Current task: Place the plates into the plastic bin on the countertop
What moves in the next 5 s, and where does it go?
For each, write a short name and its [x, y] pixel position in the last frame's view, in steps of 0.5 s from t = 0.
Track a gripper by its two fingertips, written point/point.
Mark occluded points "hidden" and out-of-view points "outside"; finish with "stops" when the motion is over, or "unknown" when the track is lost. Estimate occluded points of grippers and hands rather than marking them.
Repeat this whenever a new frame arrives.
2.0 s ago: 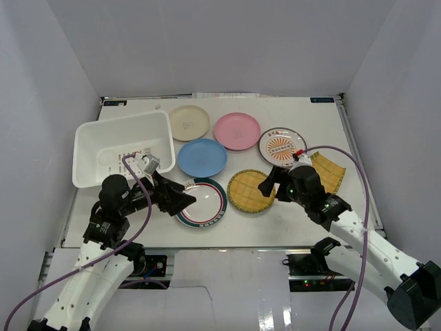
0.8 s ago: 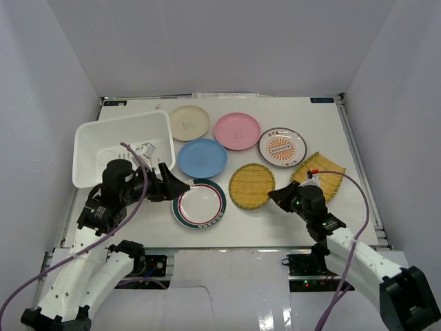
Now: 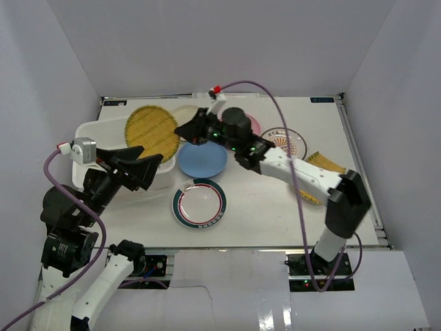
round woven plate: [152, 134] [128, 156] [126, 161] [125, 163] [125, 163] [125, 163] [125, 163] [125, 163] [125, 163] [125, 165] [124, 168]
green-rimmed white plate: [199, 203] [199, 203] [199, 203] [199, 203] [199, 203] [199, 203] [206, 196] [220, 179] [158, 139] [137, 154] [146, 164]
blue plate: [202, 158] [202, 158] [202, 158] [202, 158] [202, 158] [204, 157] [219, 148] [250, 124] [222, 122] [165, 125] [148, 142]
robot's left gripper: [143, 145]/[161, 152] [145, 152]/[163, 155] [161, 185]/[175, 181] [171, 221]/[184, 215] [173, 226]/[186, 214] [175, 214]/[178, 212] [178, 214]/[179, 213] [194, 190]/[195, 190] [147, 139]/[148, 138] [119, 164]/[120, 163] [103, 163]/[115, 143]
robot's right gripper: [176, 130]/[176, 130] [139, 152]/[147, 150] [182, 134]/[184, 133] [232, 172]/[242, 172] [224, 171]/[237, 173] [219, 164]/[225, 166] [232, 168]/[232, 168] [279, 136]/[279, 136] [258, 116]/[258, 116] [191, 118]/[191, 118] [177, 130]/[177, 130]

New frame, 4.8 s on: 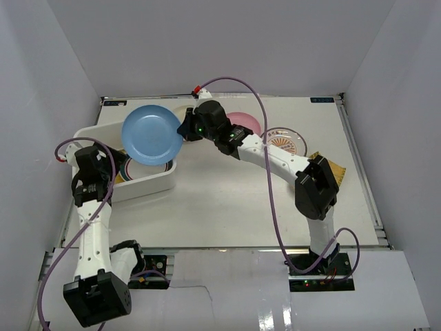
round woven plate: [125, 168] [124, 168] [123, 168] [123, 168] hidden hidden hidden [125, 154] stops
blue plate: [152, 135] [142, 154] [140, 162] [145, 161] [143, 154] [145, 149] stops
white plastic bin: [125, 157] [124, 157] [124, 158] [124, 158] [122, 151] [124, 147] stops
robot's left gripper: [110, 172]/[121, 153] [89, 130]/[102, 109] [128, 133]/[141, 120] [144, 142]/[157, 131] [151, 145]/[166, 136] [154, 140]/[171, 132] [197, 133]/[215, 130] [213, 128]/[230, 125] [207, 122]/[222, 118] [207, 128]/[215, 127] [211, 122]/[214, 122]
robot's right gripper: [178, 131]/[178, 131] [161, 136]/[161, 136] [158, 143]/[174, 139] [168, 153]/[178, 150] [162, 139]/[164, 139] [165, 132]/[180, 133] [230, 121]/[237, 121] [240, 145]/[250, 141] [259, 127]/[270, 126] [255, 128]/[264, 128] [257, 126]/[257, 126]

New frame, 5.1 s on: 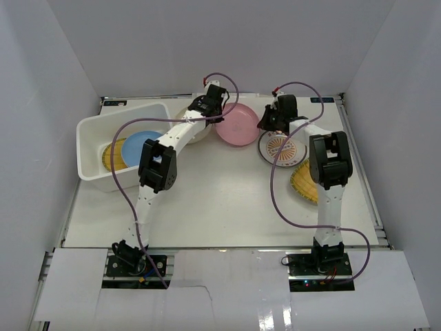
cream plate: [194, 125] [198, 124] [203, 147] [204, 171] [208, 175] [212, 175] [214, 171] [215, 165] [212, 136] [132, 124] [133, 145]
pink plate: [237, 124] [244, 116] [250, 146] [255, 178] [259, 194] [258, 198] [256, 202] [253, 206] [246, 213] [230, 220] [204, 185]
robot's left gripper: [213, 117]/[215, 117] [214, 113]/[217, 113] [225, 121]/[228, 121] [227, 171]/[230, 172] [221, 167]/[231, 167] [226, 171]/[235, 171] [226, 165]/[237, 166] [237, 165]/[237, 165] [234, 116]/[234, 116] [152, 115]/[152, 115] [141, 137]/[161, 132]
robot's right gripper: [258, 125]/[258, 125] [269, 116]/[269, 116] [277, 138]/[277, 138] [280, 184]/[280, 184] [284, 194]/[284, 194] [285, 196]/[285, 196] [281, 200]/[281, 200] [279, 201]/[279, 201] [271, 205]/[271, 205] [252, 207]/[252, 207] [230, 174]/[230, 174]

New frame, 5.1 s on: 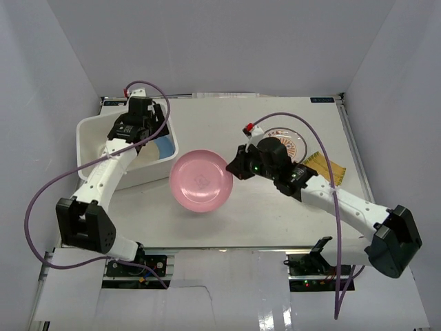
cream plate: [134, 148] [144, 148] hidden hidden hidden hidden hidden hidden hidden hidden hidden
pink plate: [201, 181] [157, 138] [142, 144] [145, 146] [146, 147] [146, 147] [146, 147] [146, 147] [146, 147] [146, 147] hidden
orange sunburst plate: [283, 147] [283, 147] [283, 147] [283, 147] [283, 147] [282, 146] [280, 145] [279, 145] [202, 89] [146, 134] [145, 142]
fan-shaped woven plate: [318, 178] [318, 178] [318, 178] [318, 178] [318, 178] [319, 176] [320, 173] [315, 167] [276, 155] [222, 146] [186, 132]
robot's left gripper: [141, 135]/[162, 129] [129, 114]/[151, 111] [149, 128]/[169, 127] [201, 148]/[216, 147] [245, 172]/[263, 173] [256, 164]/[273, 161] [258, 150]/[263, 148] [258, 145]/[258, 145] [181, 92]/[181, 92] [127, 147]/[127, 147] [115, 160]/[119, 155]
robot's right gripper: [226, 167]/[226, 167] [182, 130]/[182, 130] [150, 130]/[163, 128] [284, 132]/[286, 132] [346, 180]/[356, 200] [328, 186]/[328, 186] [330, 184]/[331, 185] [326, 179]/[326, 179] [294, 159]/[294, 159] [238, 146]/[238, 146] [196, 124]/[197, 124]

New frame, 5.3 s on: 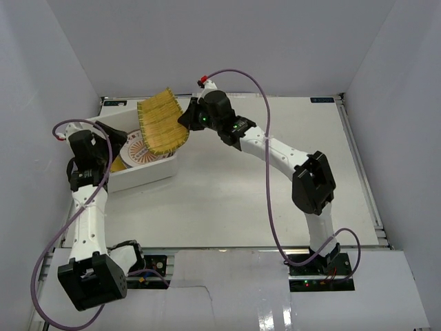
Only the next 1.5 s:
fan-shaped woven plate: [163, 123] [142, 138] [144, 141] [145, 143]
robot's left gripper: [112, 151]/[124, 133] [126, 115]/[140, 103] [154, 127]/[168, 125] [165, 134]/[177, 139]
robot's right gripper: [180, 120]/[180, 120] [149, 135]/[159, 134] [175, 133]/[194, 127] [260, 168]/[280, 164]

